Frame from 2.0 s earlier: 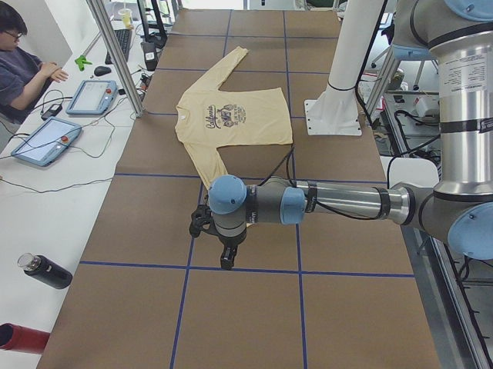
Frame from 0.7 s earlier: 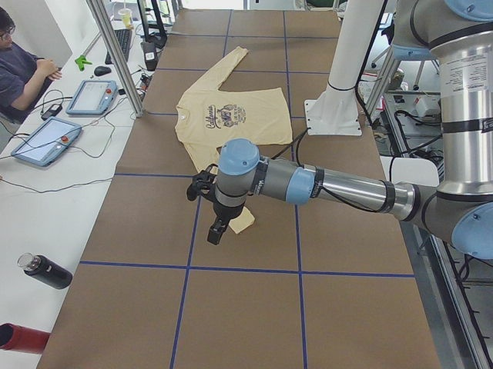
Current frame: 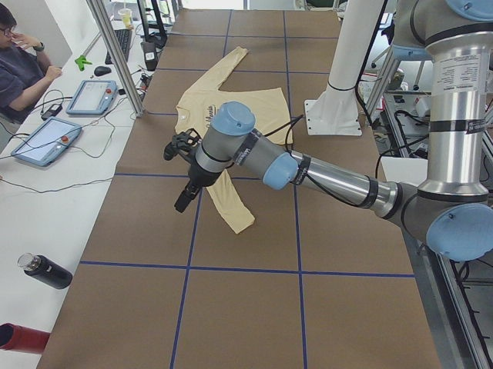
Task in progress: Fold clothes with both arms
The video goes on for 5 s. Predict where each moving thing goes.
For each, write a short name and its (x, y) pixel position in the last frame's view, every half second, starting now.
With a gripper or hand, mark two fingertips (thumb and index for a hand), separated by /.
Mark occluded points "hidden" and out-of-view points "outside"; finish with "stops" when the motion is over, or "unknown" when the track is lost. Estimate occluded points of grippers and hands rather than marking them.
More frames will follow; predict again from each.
robot's left gripper: (171, 204)/(188, 184) (152, 190)/(171, 172) (151, 187)/(171, 169) (152, 187)/(171, 170) (152, 188)/(171, 170) (152, 187)/(172, 170) (152, 188)/(172, 170) (152, 188)/(172, 170) (152, 188)/(172, 171) stops
robot's right gripper: outside (237, 9)/(235, 3) (236, 33)/(236, 28) (236, 47)/(237, 42) (237, 49)/(237, 45) (238, 49)/(238, 46) (238, 49)/(238, 48) (234, 45)/(234, 45) (217, 33)/(217, 33) (202, 51)/(203, 51) (186, 82)/(186, 82)

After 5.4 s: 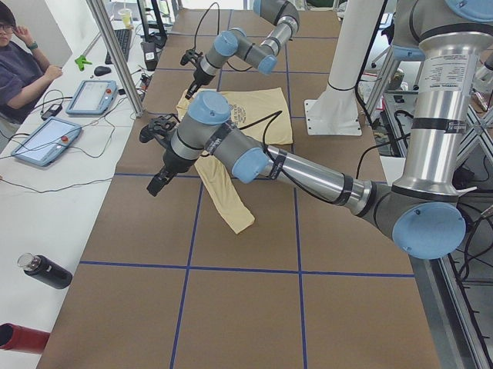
robot's left gripper: (153, 193)/(172, 175) (152, 195)/(171, 176) (156, 191)/(176, 174) (176, 185)/(193, 170) (204, 199)/(217, 182) (224, 212)/(236, 196) (235, 223)/(247, 208) (242, 223)/(254, 209) (245, 222)/(253, 213) (247, 223)/(255, 214) (251, 220)/(253, 217)
robot's right gripper: (187, 97)/(187, 97) (188, 104)/(190, 101) (185, 95)/(193, 83) (183, 66)/(188, 56) (206, 26)/(205, 18) (230, 4)/outside (239, 0)/outside stops

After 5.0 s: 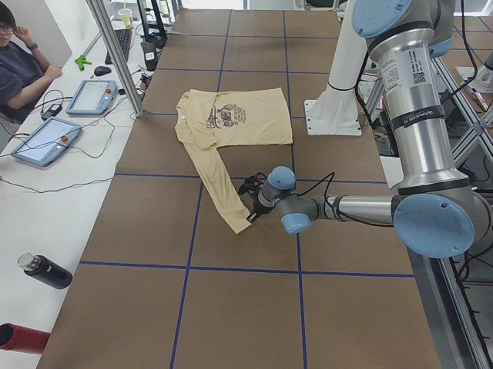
yellow long-sleeve shirt: (227, 131) (227, 131) (227, 129) (228, 124) (229, 120) stops
robot's left gripper: (251, 220)/(253, 217) (251, 209)/(251, 209) (229, 181)/(229, 181) (205, 130)/(205, 130) (193, 89)/(193, 89) (202, 72)/(202, 72) (208, 71)/(209, 70) (207, 73)/(212, 64) (215, 92)/(224, 81) (237, 118)/(246, 104) (273, 129)/(275, 114)
robot's right gripper: (240, 0)/outside (240, 0)/outside (240, 0)/outside (240, 0)/outside (240, 0)/outside (240, 0)/outside (240, 0)/outside outside (238, 12)/(237, 6) (248, 38)/(249, 32) (265, 58)/(266, 51)

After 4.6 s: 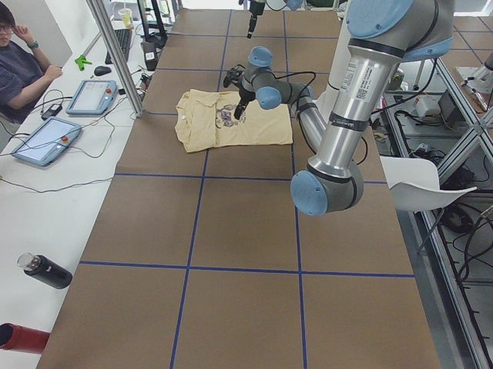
hand on the right: (16, 33)/(12, 27) (16, 33)/(12, 27) (16, 34)/(12, 27) (16, 34)/(12, 28) (16, 34)/(12, 28) (17, 34)/(13, 28) (17, 34)/(13, 28) (17, 34)/(13, 28) (16, 34)/(12, 28) (12, 36)/(7, 29) (8, 39)/(2, 30)
robot's left gripper: (243, 122)/(251, 107) (280, 132)/(281, 117) (295, 141)/(294, 129) (295, 142)/(294, 133) (293, 140)/(292, 133) (290, 142)/(290, 135) (289, 143)/(289, 136) (289, 144)/(289, 137) (290, 144)/(289, 137) (290, 142)/(290, 139) (290, 138)/(290, 138)
robot's right gripper: (252, 44)/(253, 38) (267, 60)/(268, 53) (271, 63)/(272, 56) (271, 63)/(272, 56) (271, 63)/(272, 56) (271, 63)/(272, 56) (271, 64)/(272, 56) (271, 64)/(272, 56) (271, 64)/(272, 56) (272, 65)/(273, 58) (274, 76)/(275, 69)

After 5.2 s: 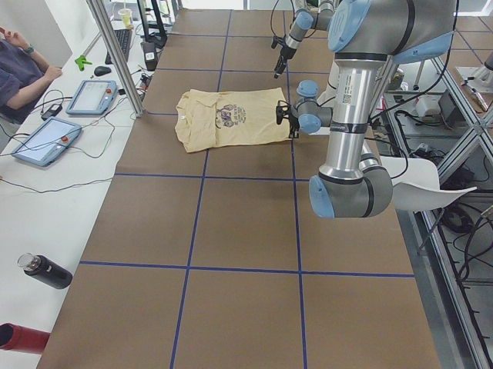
yellow long-sleeve shirt: (231, 118) (231, 118) (231, 118) (231, 118) (233, 117) (243, 113) (253, 109) (260, 107) (253, 112) (246, 117) (245, 118)
robot's left gripper: (290, 137)/(290, 137) (290, 136)/(290, 136) (290, 136)/(290, 136) (290, 136)/(290, 136) (290, 134)/(290, 134) (291, 131)/(291, 131) (303, 109)/(303, 109) (314, 92)/(314, 92) (286, 107)/(286, 107) (249, 116)/(249, 116) (231, 124)/(231, 124)
robot's right gripper: (275, 81)/(275, 74) (278, 88)/(278, 83) (278, 89)/(278, 85) (278, 90)/(278, 87) (277, 89)/(277, 88) (276, 86)/(276, 86) (286, 65)/(286, 65) (298, 41)/(298, 41) (272, 61)/(272, 61) (240, 63)/(240, 63) (227, 70)/(227, 70)

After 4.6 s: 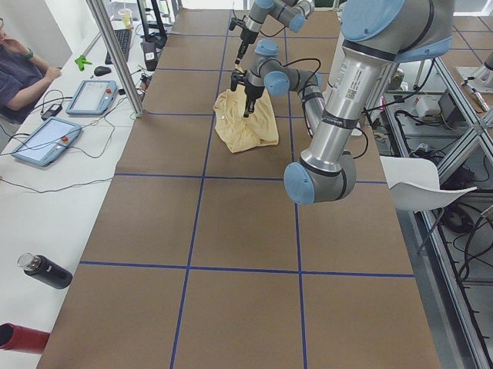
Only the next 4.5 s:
robot's left gripper: (244, 117)/(244, 117) (228, 128)/(228, 128) (222, 141)/(222, 141) (220, 139)/(220, 139) (220, 138)/(220, 138) (219, 139)/(219, 139) (221, 145)/(227, 133) (237, 150)/(243, 136) (259, 147)/(262, 132) (266, 144)/(268, 134)
robot's right gripper: (235, 64)/(235, 64) (225, 73)/(225, 73) (217, 86)/(217, 86) (213, 83)/(213, 82) (214, 82)/(214, 82) (215, 83)/(215, 83) (212, 79)/(213, 71) (217, 60)/(216, 53) (219, 54)/(218, 47) (219, 54)/(218, 47)

